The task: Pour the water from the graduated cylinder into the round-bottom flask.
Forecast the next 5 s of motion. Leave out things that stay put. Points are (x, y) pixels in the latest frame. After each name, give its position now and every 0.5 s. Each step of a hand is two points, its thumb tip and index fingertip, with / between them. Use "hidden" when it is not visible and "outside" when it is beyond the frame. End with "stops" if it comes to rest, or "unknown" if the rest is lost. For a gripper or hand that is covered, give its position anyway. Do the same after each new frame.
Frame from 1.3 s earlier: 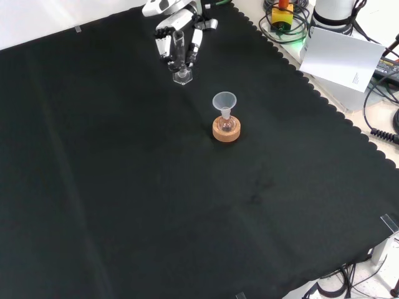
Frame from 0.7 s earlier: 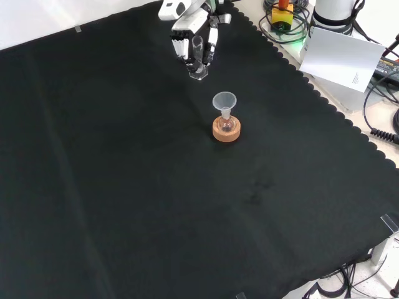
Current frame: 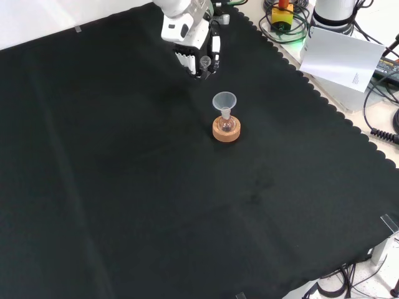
clear graduated cylinder: (204, 66) (209, 66) (214, 69) (216, 70) (217, 71) (216, 72) (215, 73) (216, 72) (217, 72) (219, 71) (221, 71)
white five-fingered robot hand: (212, 70)/(198, 75) (220, 68)/(206, 77) (226, 69)/(211, 81) (227, 72)/(214, 83) (228, 74)/(214, 85) (226, 74)/(213, 85) (224, 74)/(211, 85) (225, 73)/(211, 84) (226, 72)/(213, 83) (228, 71)/(215, 83) (229, 70)/(217, 81)

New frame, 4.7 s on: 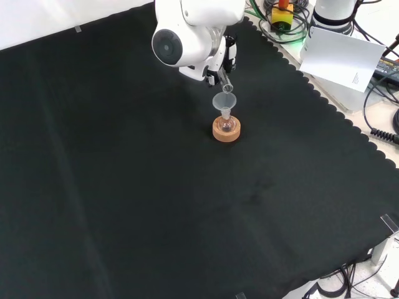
clear graduated cylinder: (220, 71) (222, 70) (222, 70) (221, 69) (220, 69) (219, 69) (217, 68) (218, 68) (219, 69) (218, 68) (214, 65)
white five-fingered robot hand: (228, 70)/(216, 82) (230, 69)/(218, 81) (229, 67)/(217, 80) (229, 65)/(216, 78) (228, 65)/(215, 78) (226, 64)/(214, 76) (224, 63)/(212, 74) (225, 64)/(213, 75) (226, 64)/(214, 75) (225, 64)/(213, 75) (222, 63)/(209, 73)

